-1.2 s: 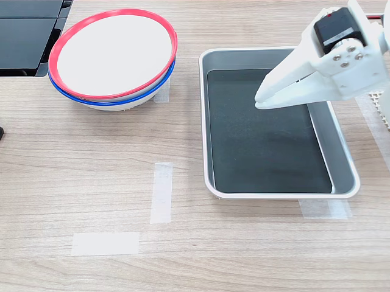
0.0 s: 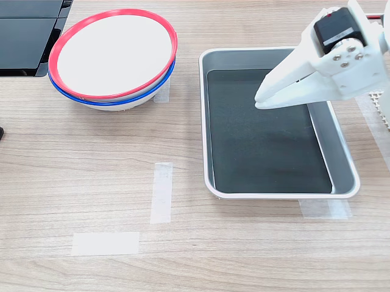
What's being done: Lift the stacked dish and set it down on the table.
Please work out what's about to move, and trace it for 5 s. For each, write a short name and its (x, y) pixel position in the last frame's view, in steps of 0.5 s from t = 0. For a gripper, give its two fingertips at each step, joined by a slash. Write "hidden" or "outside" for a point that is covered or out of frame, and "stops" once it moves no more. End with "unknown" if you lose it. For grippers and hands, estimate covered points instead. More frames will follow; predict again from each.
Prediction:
red-rimmed white bowl: (113, 56) (113, 56) (113, 56) (113, 56) (110, 54) (102, 46) (93, 39) (86, 47) (88, 120) (89, 179) (90, 180)
white robot gripper: (255, 100)/(256, 106) (223, 73)/(237, 82) (192, 45)/(218, 57) (163, 30)/(197, 45) (144, 31)/(175, 48) (142, 31)/(164, 44) (139, 30)/(154, 40) (138, 41)/(146, 48) (142, 99)/(149, 105) (144, 146)/(153, 148) (140, 145)/(157, 142)

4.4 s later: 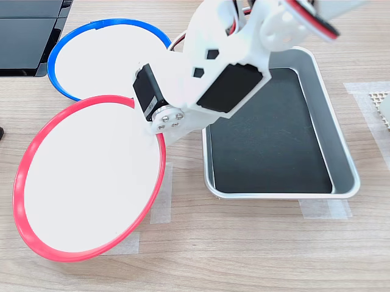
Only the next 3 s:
white robot gripper: (144, 146)/(152, 150) (141, 145)/(156, 143) (146, 131)/(164, 127) (183, 61)/(186, 69) (244, 79)/(244, 86) (254, 87)/(255, 94) (254, 86)/(255, 94)

